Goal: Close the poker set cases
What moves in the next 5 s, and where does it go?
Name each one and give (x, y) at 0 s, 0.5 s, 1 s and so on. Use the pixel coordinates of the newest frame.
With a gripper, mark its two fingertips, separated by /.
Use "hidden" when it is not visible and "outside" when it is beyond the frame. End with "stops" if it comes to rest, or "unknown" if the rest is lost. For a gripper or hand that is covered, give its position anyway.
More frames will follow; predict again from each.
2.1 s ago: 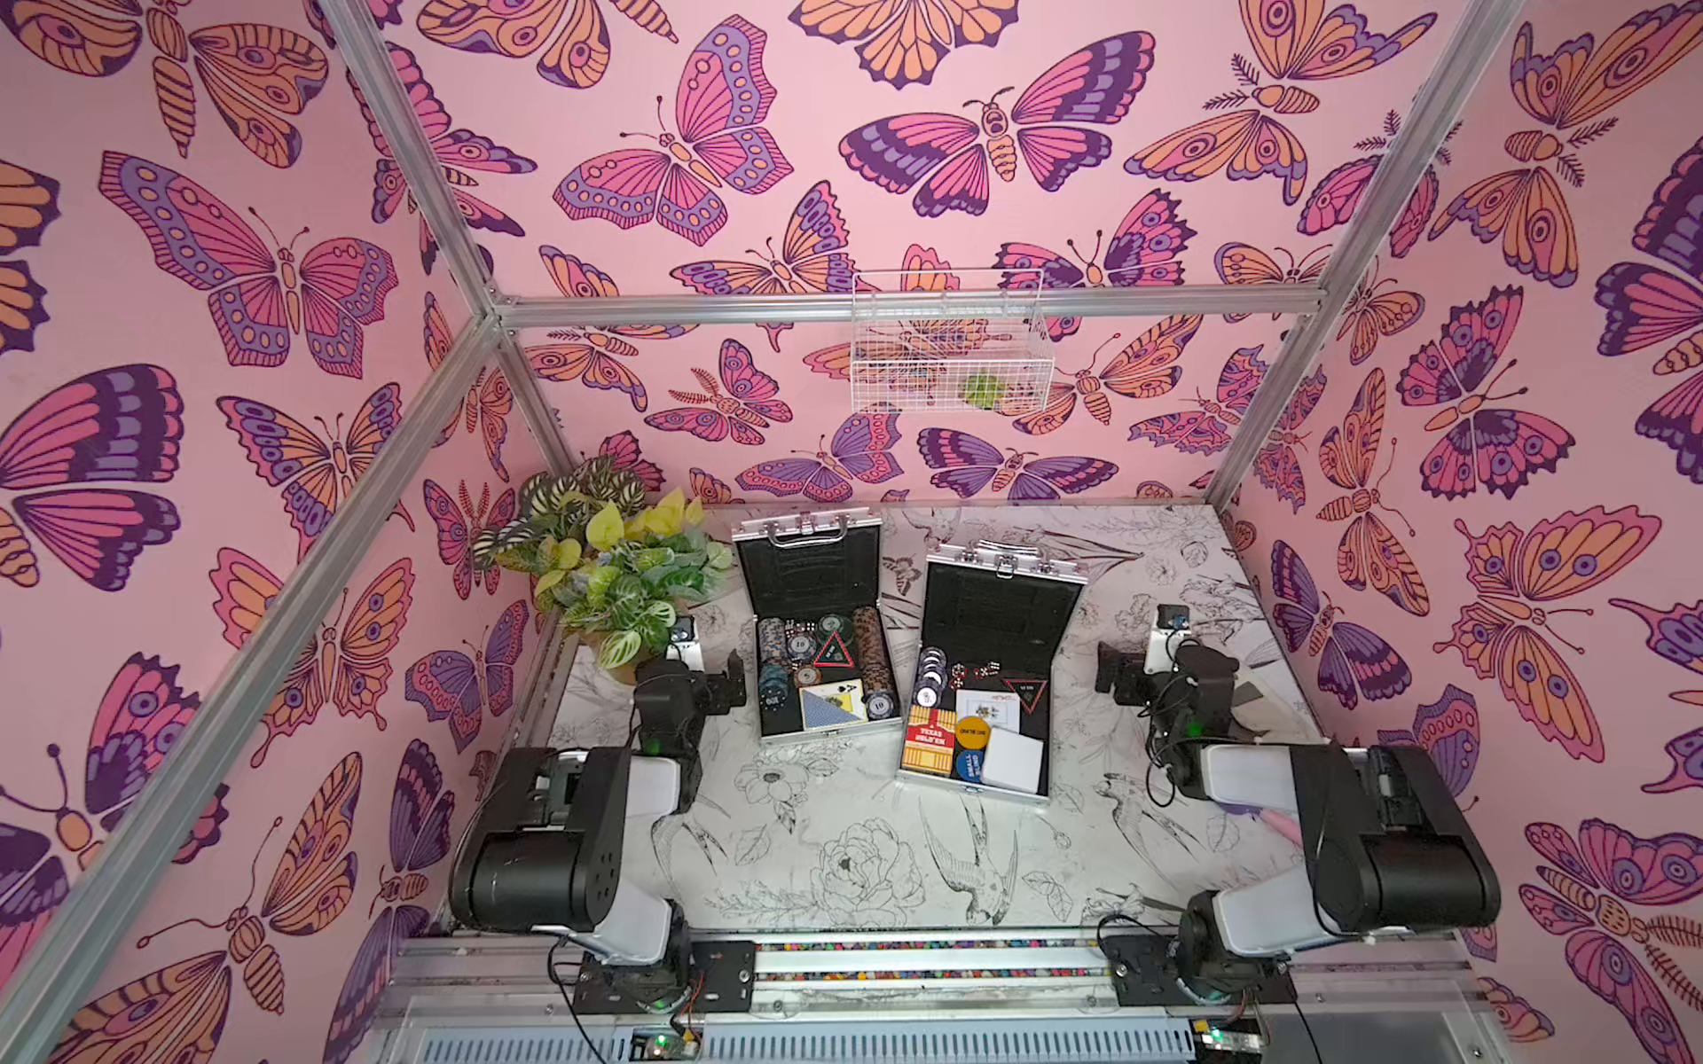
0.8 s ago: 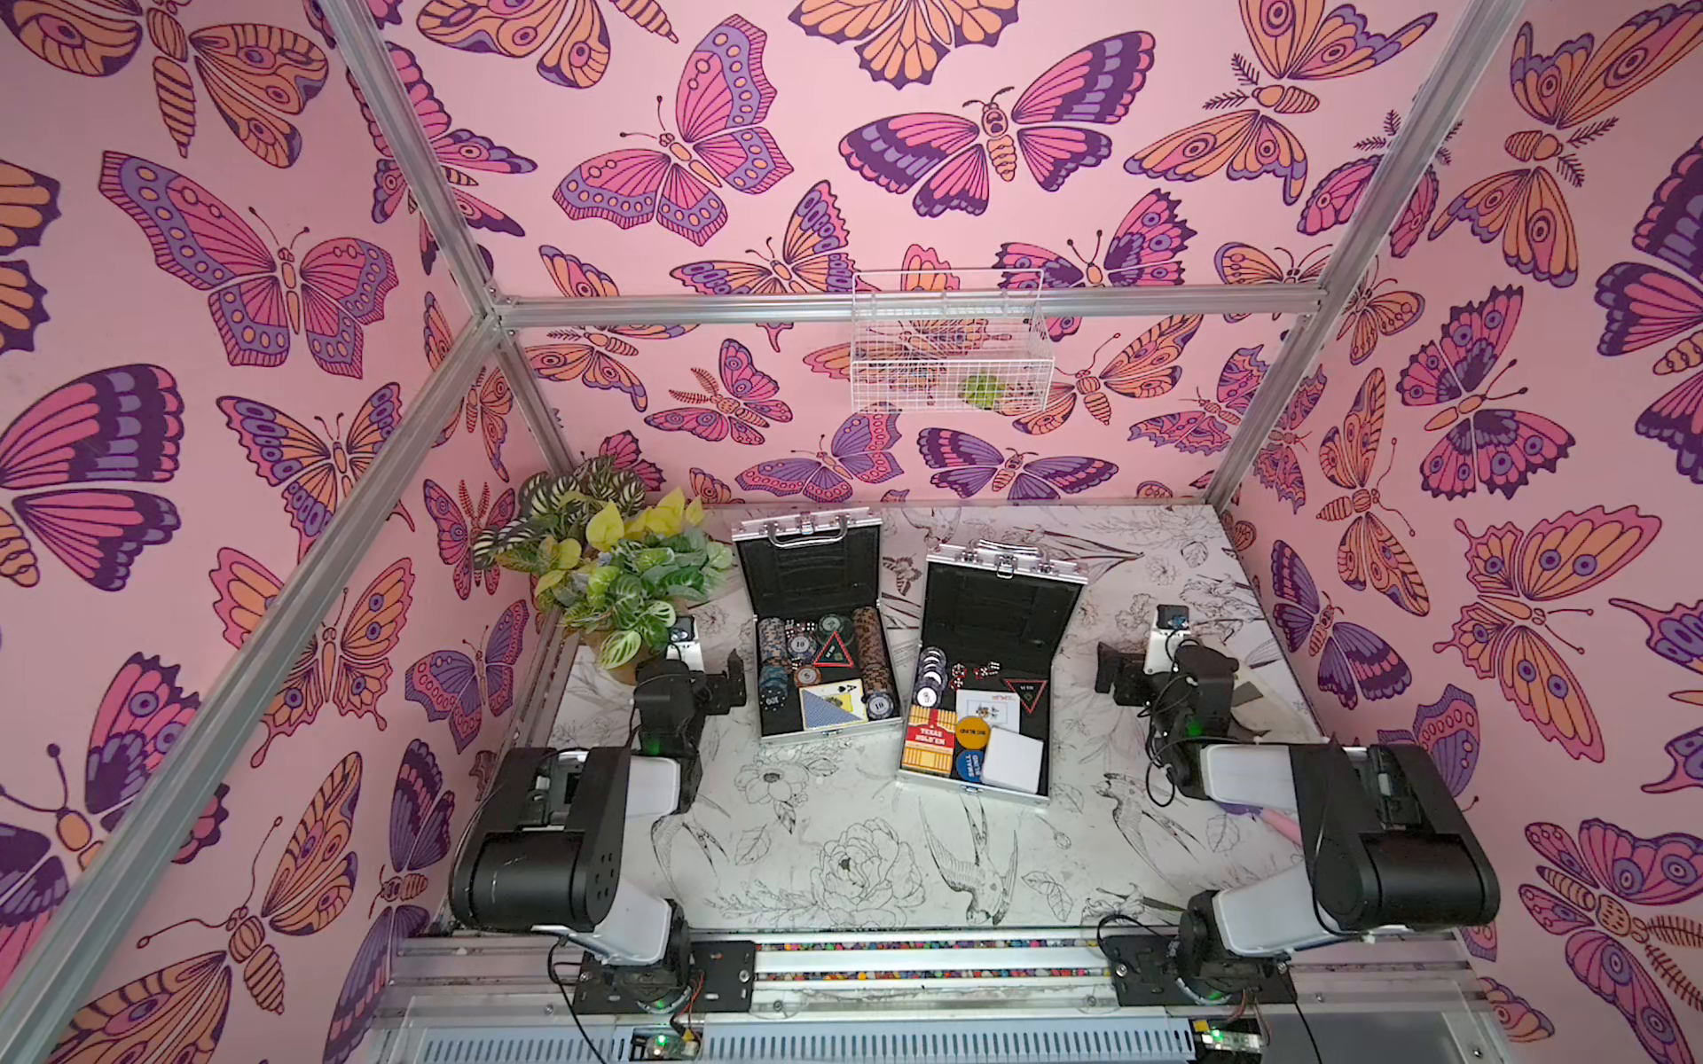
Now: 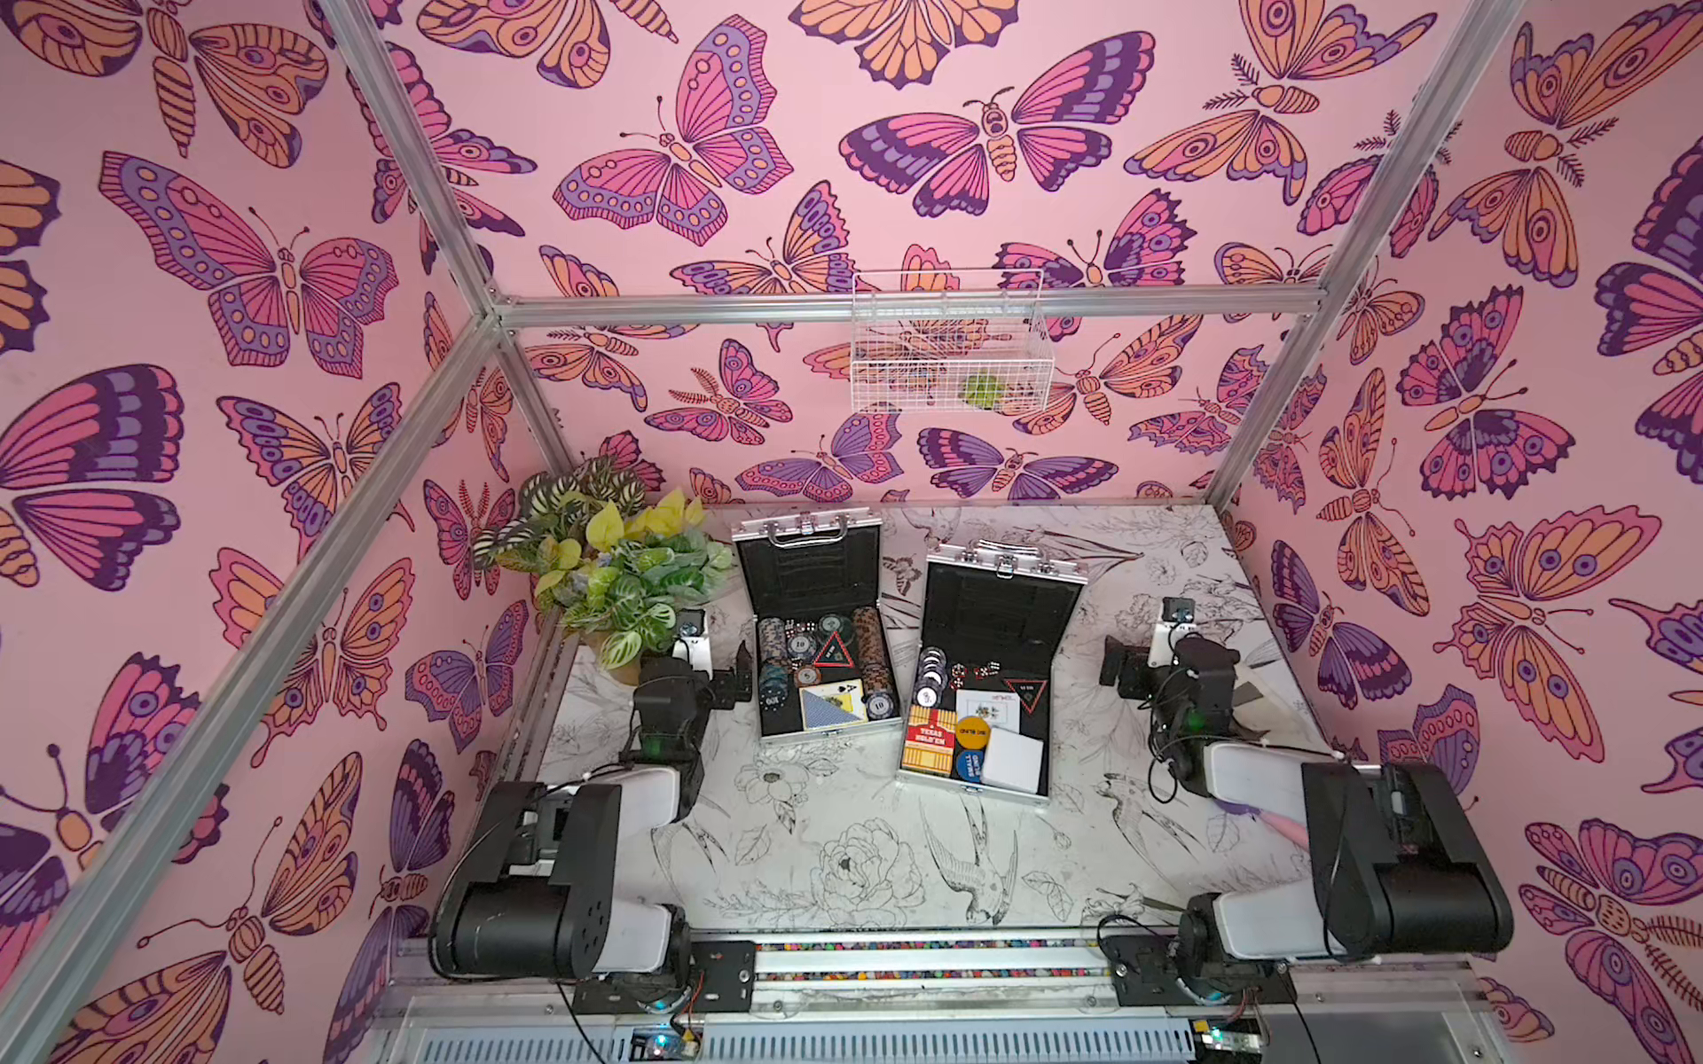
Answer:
robot's left gripper: (676, 640)/(742, 644) (715, 614)/(782, 630) (783, 646)/(847, 669) (862, 704)/(918, 742) (854, 738)/(908, 778) (852, 744)/(906, 784) (853, 751)/(905, 793) (869, 750)/(919, 795) (897, 759)/(943, 816) (912, 753)/(954, 811) (923, 733)/(969, 787)
robot's right gripper: (1108, 640)/(1172, 644) (1116, 641)/(1181, 648) (1117, 634)/(1179, 641) (1081, 636)/(1128, 634) (1064, 610)/(1097, 608) (1067, 595)/(1092, 594) (1080, 585)/(1082, 585) (1081, 584)/(1084, 584) (1087, 586)/(1089, 586) stops

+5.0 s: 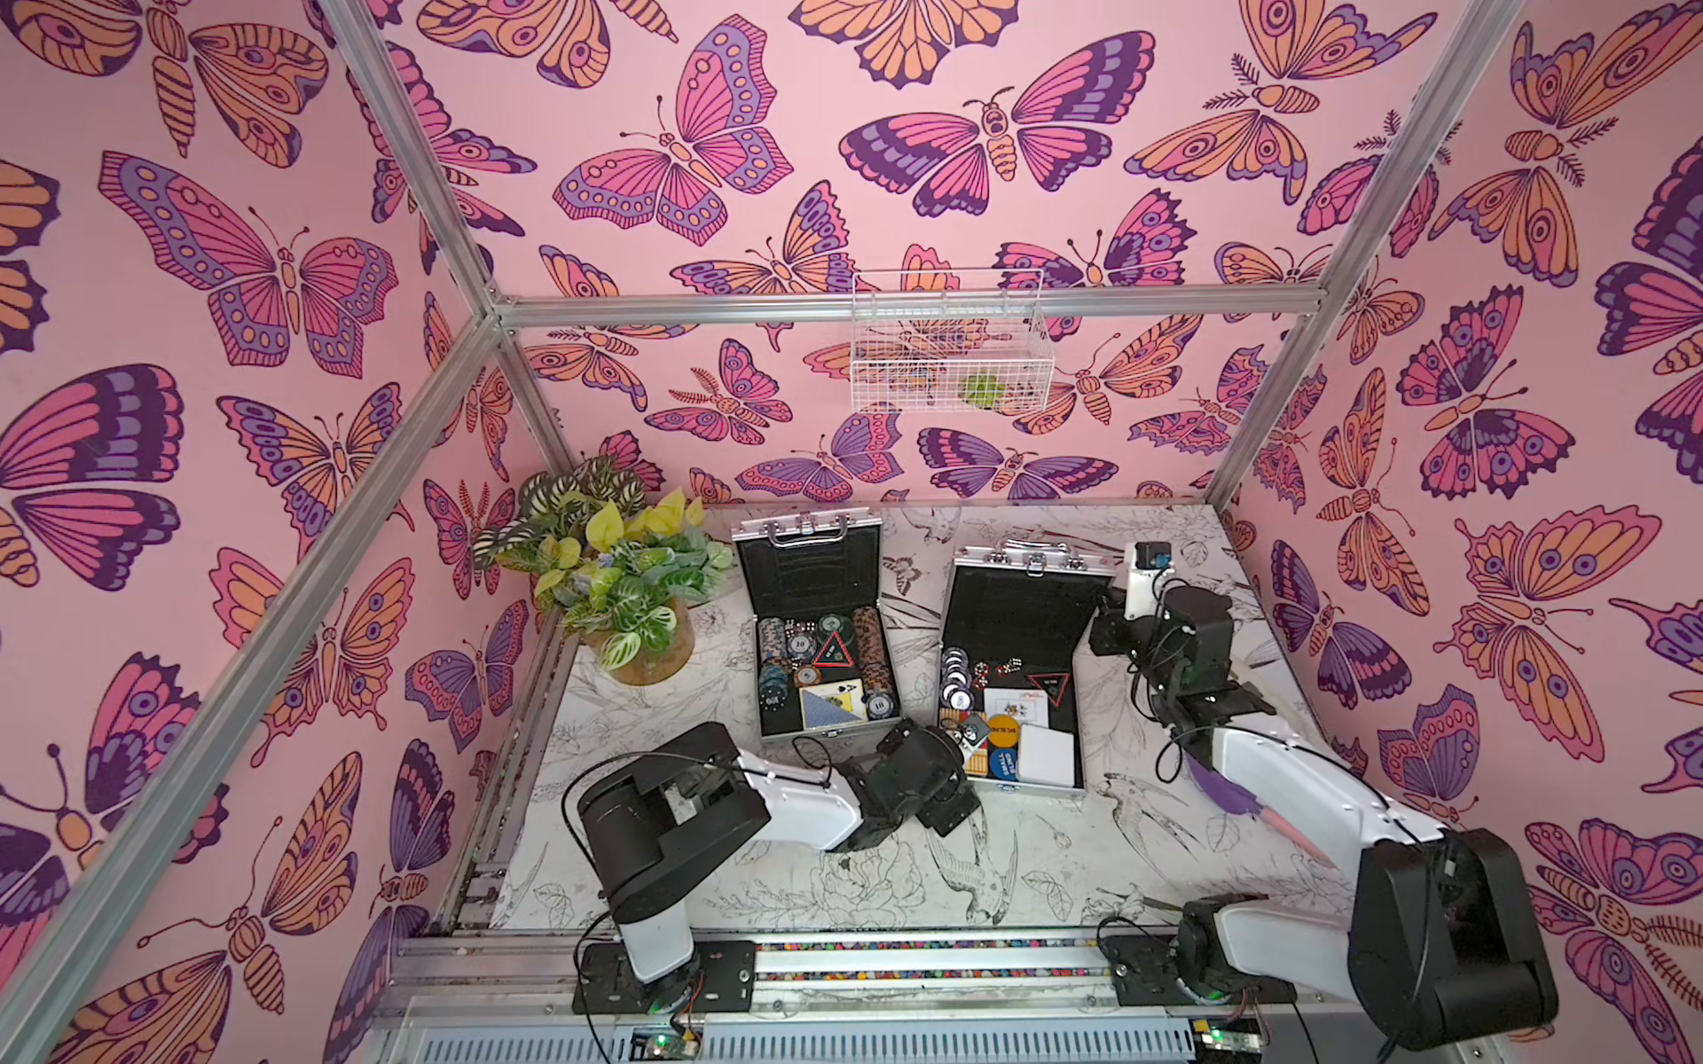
silver poker case: (1019, 670) (1027, 652) (1027, 641) (1025, 644) (1017, 658) (1008, 659) (1006, 644) stops
robot's left gripper: (923, 733)/(969, 787) (922, 705)/(970, 751) (918, 686)/(967, 727) (914, 687)/(964, 727) (907, 685)/(958, 724) (903, 688)/(954, 727) (900, 664)/(954, 704) (932, 583)/(989, 627) (938, 581)/(991, 619) (931, 605)/(985, 638) (923, 615)/(980, 641)
robot's right gripper: (1095, 590)/(1098, 590) (1101, 586)/(1104, 586) (1102, 589)/(1105, 589) (1095, 597)/(1103, 597) (1066, 631)/(1091, 630) (1045, 650)/(1072, 654) (1041, 683)/(1071, 690) (1040, 689)/(1071, 696) (1040, 700)/(1073, 707) (1041, 712)/(1076, 718) (1034, 700)/(1073, 703)

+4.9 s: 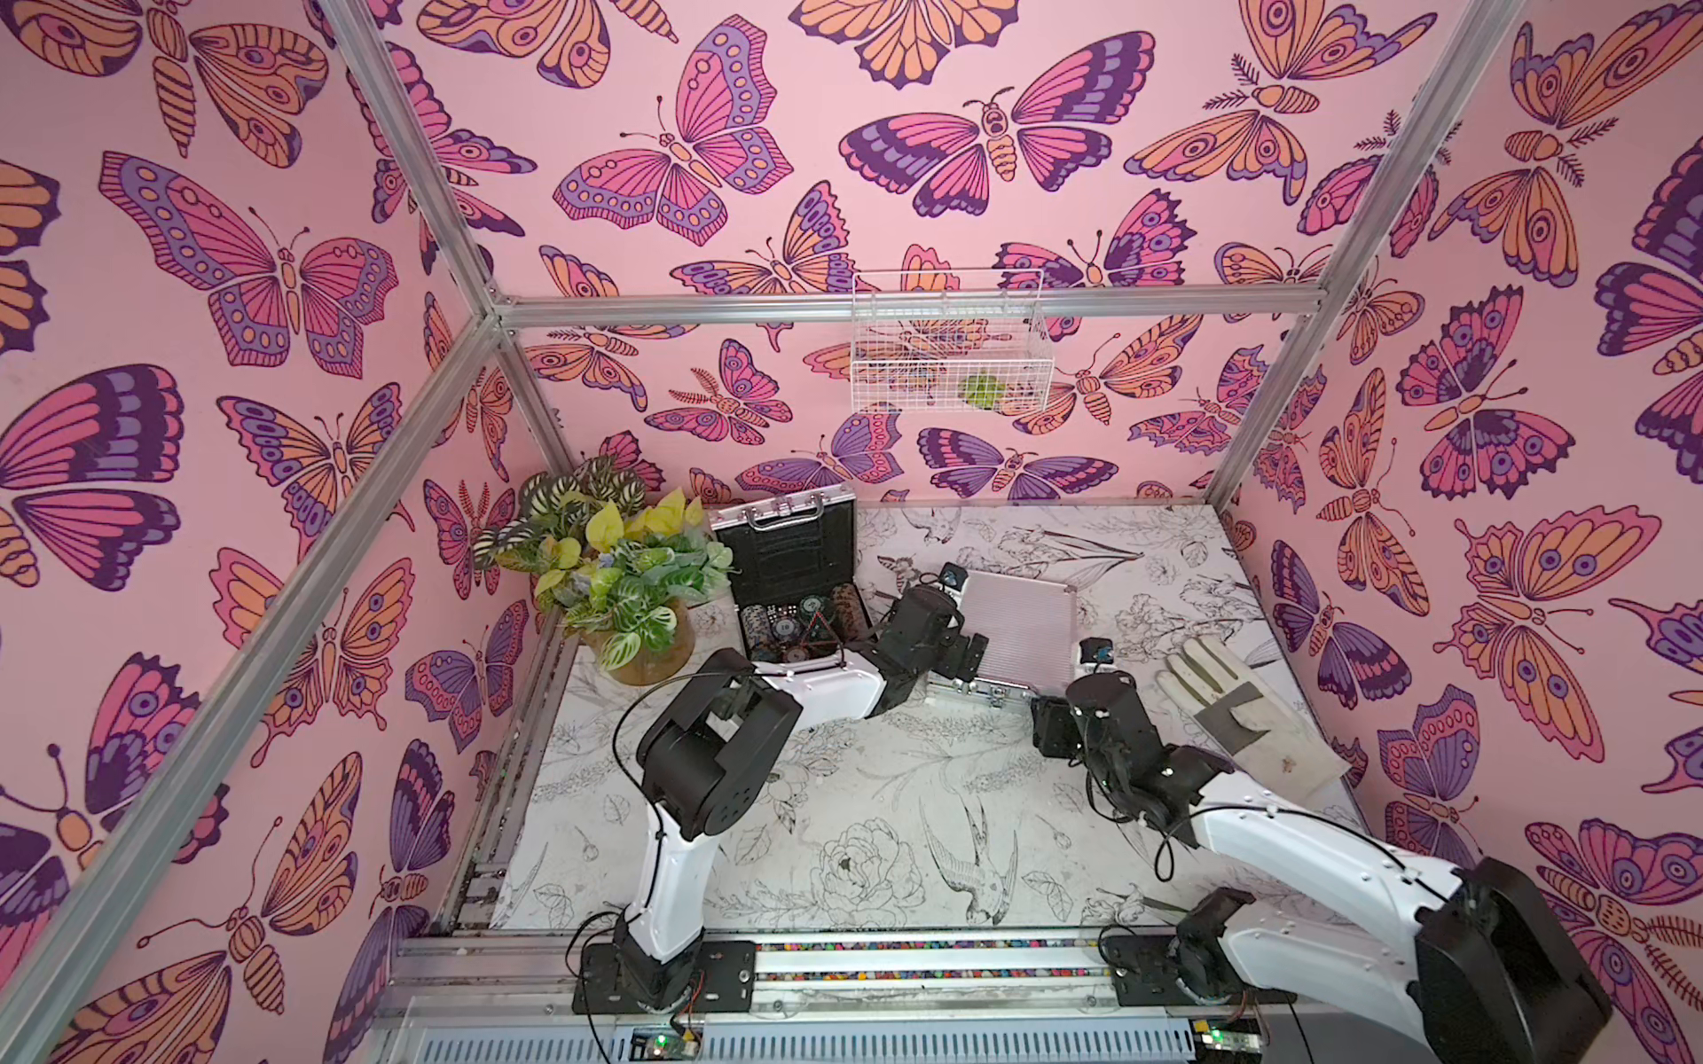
robot's right gripper: (1033, 703)/(1070, 706) (1023, 677)/(1068, 678) (998, 684)/(1042, 683) (971, 683)/(1007, 676) (973, 700)/(1004, 693) (1006, 671)/(1044, 659) (1022, 702)/(1060, 688) (1008, 701)/(1044, 690) (997, 682)/(1032, 671) (1025, 698)/(1077, 689) (1018, 731)/(1079, 726)

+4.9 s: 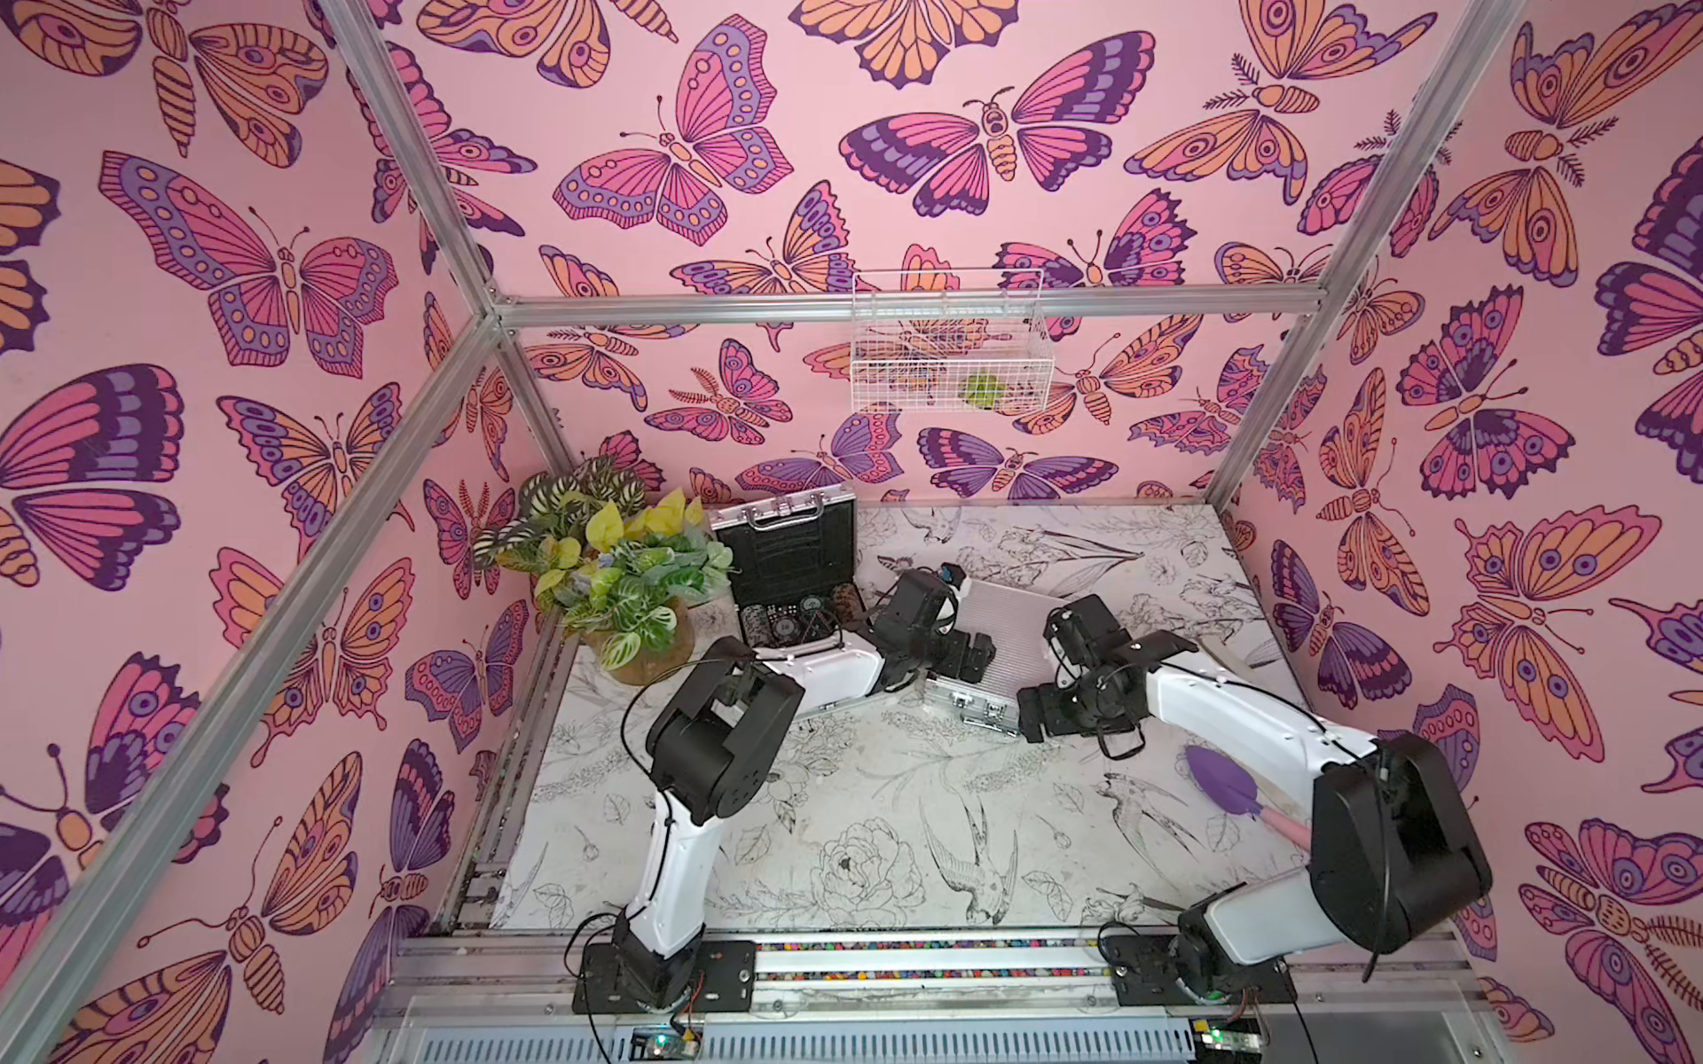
robot's left gripper: (943, 638)/(996, 656) (943, 637)/(995, 654) (934, 627)/(987, 643) (918, 624)/(974, 644) (935, 618)/(965, 629) stops
robot's right gripper: (1021, 728)/(1082, 722) (1006, 725)/(1064, 722) (1006, 686)/(1063, 682) (1012, 665)/(1071, 660) (1019, 665)/(1079, 660) (1016, 662)/(1075, 658) (1009, 666)/(1066, 661) (1004, 661)/(1048, 657) (1012, 664)/(1044, 661) (1005, 662)/(1042, 653) (972, 685)/(1011, 655)

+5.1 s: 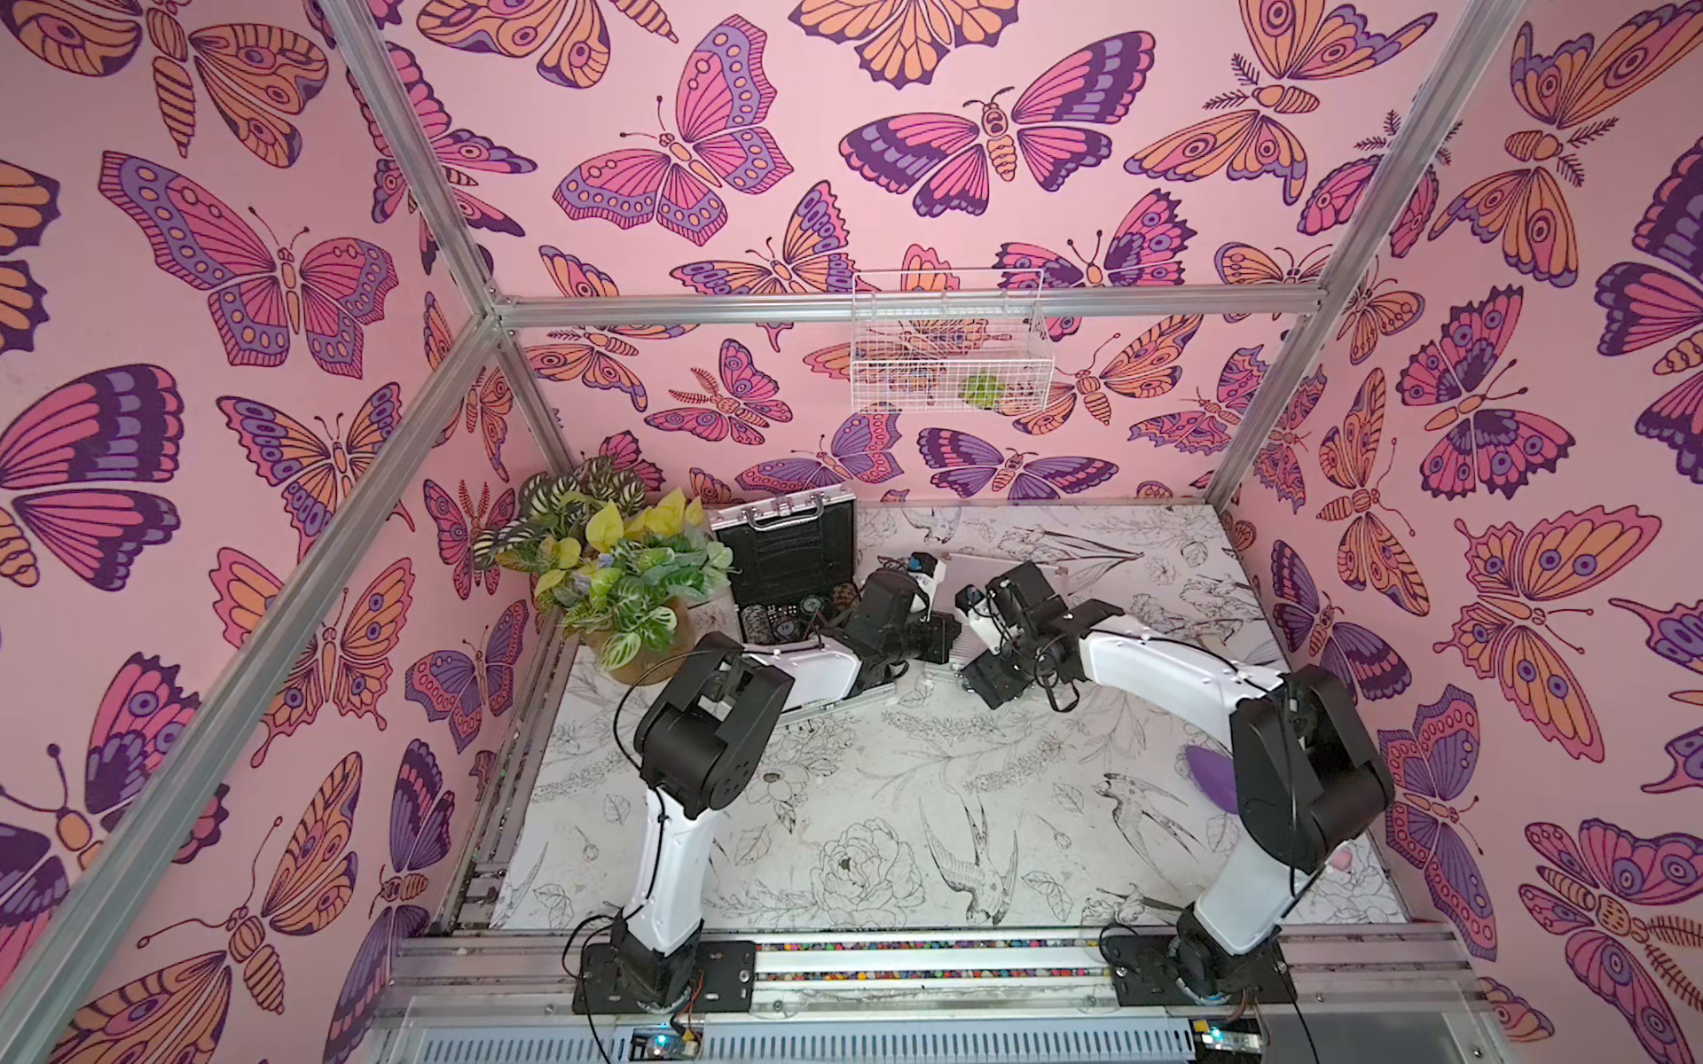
robot's left gripper: (959, 634)/(960, 634) (959, 633)/(960, 634) (958, 632)/(959, 632) (956, 630)/(958, 631) (956, 630)/(957, 630) (956, 631)/(957, 631) (955, 631)/(955, 631) (954, 632)/(955, 632) (953, 631)/(954, 631) (952, 631)/(953, 631) (915, 670)/(941, 674)
robot's right gripper: (972, 687)/(1011, 656) (987, 691)/(1025, 655) (987, 683)/(1024, 649) (989, 677)/(1024, 645) (986, 678)/(1023, 642) (992, 675)/(1023, 640) (999, 668)/(1019, 641) (1003, 660)/(1014, 641) (1002, 653)/(1010, 639) (988, 649)/(1016, 616) (974, 613)/(1032, 587)

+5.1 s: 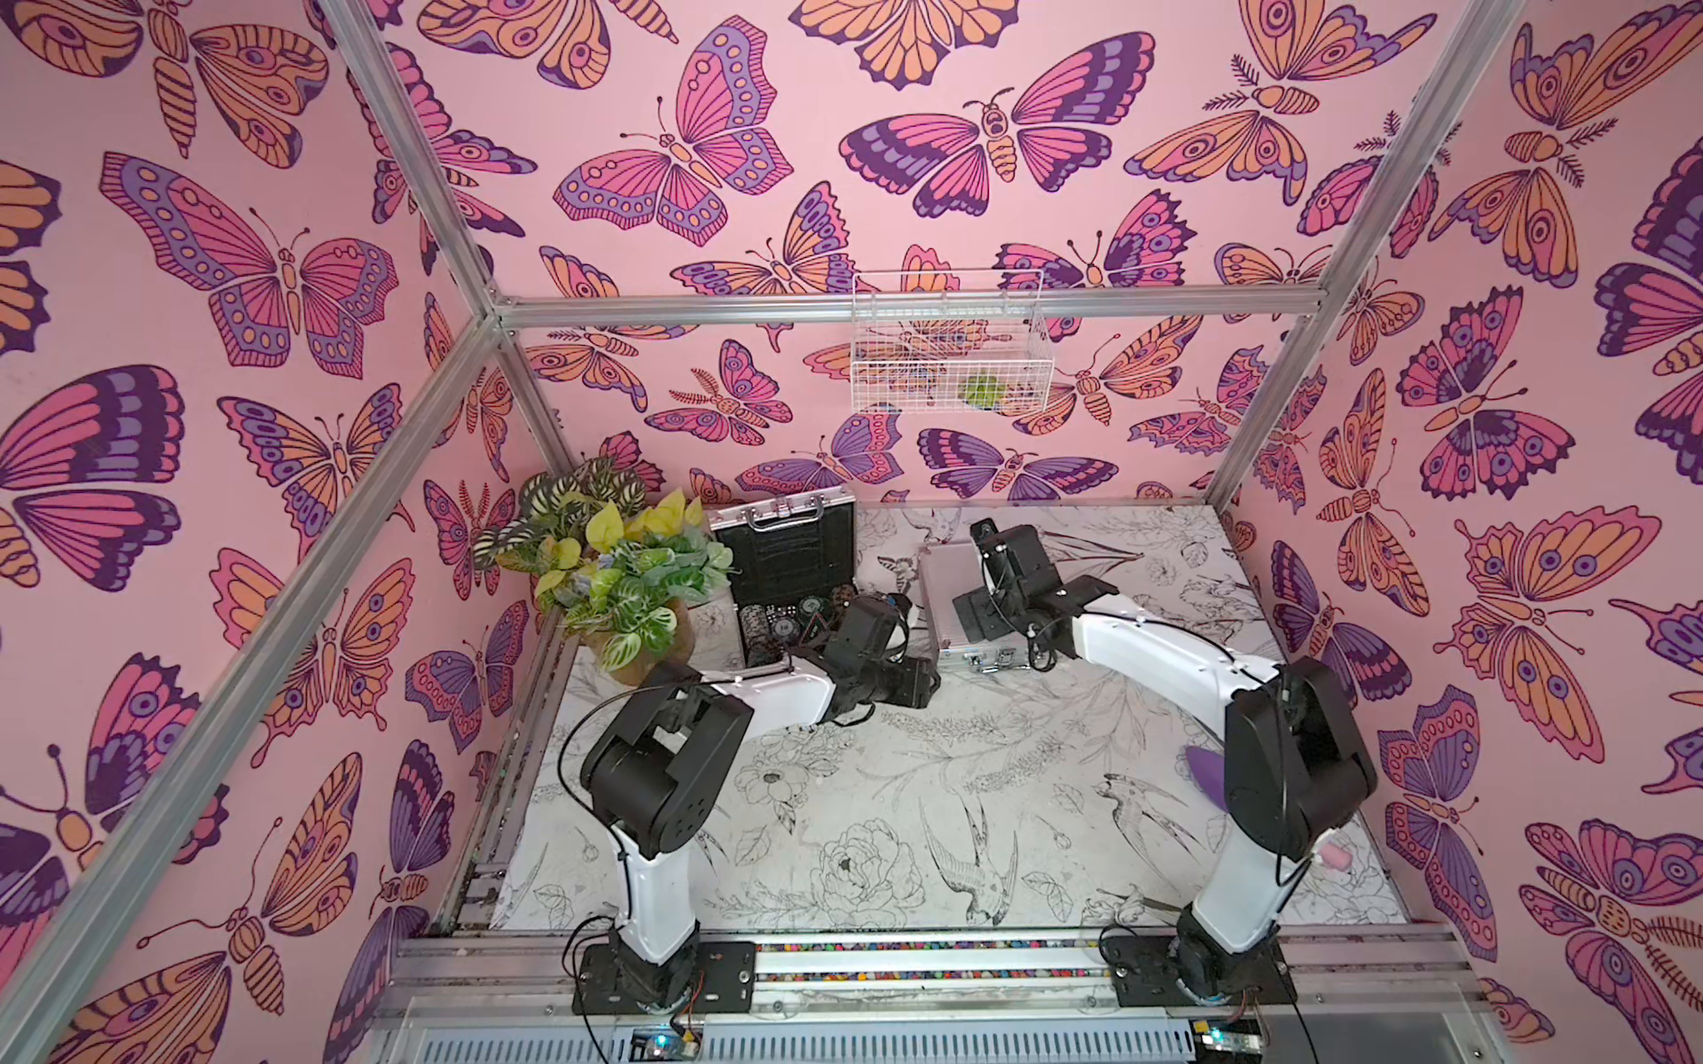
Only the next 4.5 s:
silver poker case: (987, 606) (989, 606) (1007, 606) (1047, 600) (1062, 598) stops
black poker case: (798, 606) (792, 604) (790, 604) (790, 604) (790, 604) (790, 604) (790, 604) (790, 604) (807, 604) (834, 604)
robot's left gripper: (907, 676)/(940, 682) (864, 693)/(912, 700) (858, 675)/(909, 684) (826, 676)/(882, 683) (767, 677)/(827, 676) (743, 701)/(802, 693) (732, 711)/(792, 702) stops
robot's right gripper: (967, 609)/(1025, 585) (922, 609)/(977, 589) (931, 598)/(988, 586) (991, 584)/(1050, 583) (908, 599)/(954, 585) (851, 545)/(888, 534) (832, 523)/(857, 515) (839, 515)/(846, 513) (848, 517)/(852, 515) (891, 521)/(894, 520)

